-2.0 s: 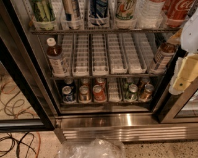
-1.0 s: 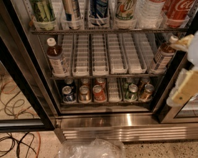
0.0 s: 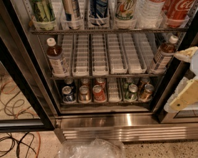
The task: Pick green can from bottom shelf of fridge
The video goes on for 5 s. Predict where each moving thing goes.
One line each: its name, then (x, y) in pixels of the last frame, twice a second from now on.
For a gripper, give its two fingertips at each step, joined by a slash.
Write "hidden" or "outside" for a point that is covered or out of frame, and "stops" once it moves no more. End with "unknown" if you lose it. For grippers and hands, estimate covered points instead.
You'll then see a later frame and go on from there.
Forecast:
robot gripper: (166, 110)/(174, 55) (158, 96)/(180, 61) (150, 82)/(175, 60) (142, 68)/(166, 54) (128, 70)/(155, 58) (111, 81)/(144, 67) (94, 96)/(129, 79) (92, 96)/(127, 80) (95, 100)/(130, 85) (96, 105)/(133, 90) (97, 111)/(136, 94)

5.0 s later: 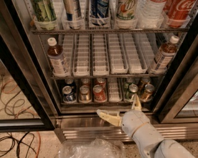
robot gripper: (97, 111)/(136, 94) (90, 111)/(128, 92) (87, 109)/(126, 92) (90, 107)/(129, 93) (91, 107)/(131, 95) (94, 108)/(135, 99) (101, 113)/(143, 108) (102, 113)/(142, 109) (106, 111)/(144, 109) (110, 108)/(146, 109) (112, 108)/(146, 110)

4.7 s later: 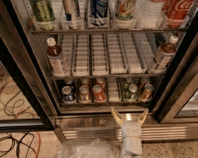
robot gripper: (112, 107)/(147, 109) (112, 109)/(146, 111) (116, 108)/(142, 110) (118, 106)/(139, 108) (115, 104)/(140, 106) (119, 101)/(138, 102) (120, 97)/(138, 99) (122, 92)/(139, 94) (124, 87)/(139, 91) (124, 86)/(139, 89) (124, 86)/(139, 89)

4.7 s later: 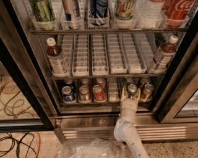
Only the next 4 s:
green soda can: (131, 92) (131, 92) (131, 92) (131, 92) (132, 90) (132, 89) (133, 95) (133, 101) (133, 102)
robot gripper: (124, 86)/(139, 89) (124, 86)/(139, 89) (125, 87)/(139, 89) (125, 86)/(138, 89) (125, 85)/(139, 87) (126, 83)/(140, 85) (126, 90)/(140, 91) (126, 97)/(140, 97) (126, 98)/(140, 98)

